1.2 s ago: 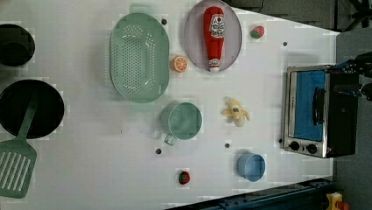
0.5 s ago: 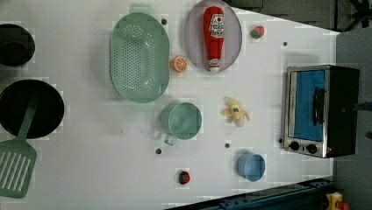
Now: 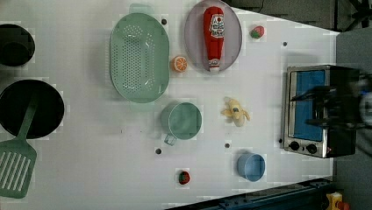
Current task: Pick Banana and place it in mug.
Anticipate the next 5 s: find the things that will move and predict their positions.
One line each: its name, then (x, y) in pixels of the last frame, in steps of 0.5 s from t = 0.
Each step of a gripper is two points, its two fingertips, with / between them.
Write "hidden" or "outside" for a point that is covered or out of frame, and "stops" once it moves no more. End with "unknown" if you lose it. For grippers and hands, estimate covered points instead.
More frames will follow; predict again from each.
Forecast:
yellow plush peeled banana: (235, 112) (235, 112) (236, 112) (237, 112) (238, 111) (251, 113) (265, 119) (255, 132) (245, 145) (209, 139) (196, 136)
black two-finger gripper: (290, 99)/(305, 122) (253, 115)/(268, 132) (238, 107)/(252, 123) (230, 107)/(243, 120) (233, 106)/(243, 115) (247, 107)/(257, 116) (262, 112)/(271, 121) (252, 123)/(260, 132) (242, 135)/(250, 144) (209, 129)/(216, 137) (192, 125)/(204, 138)

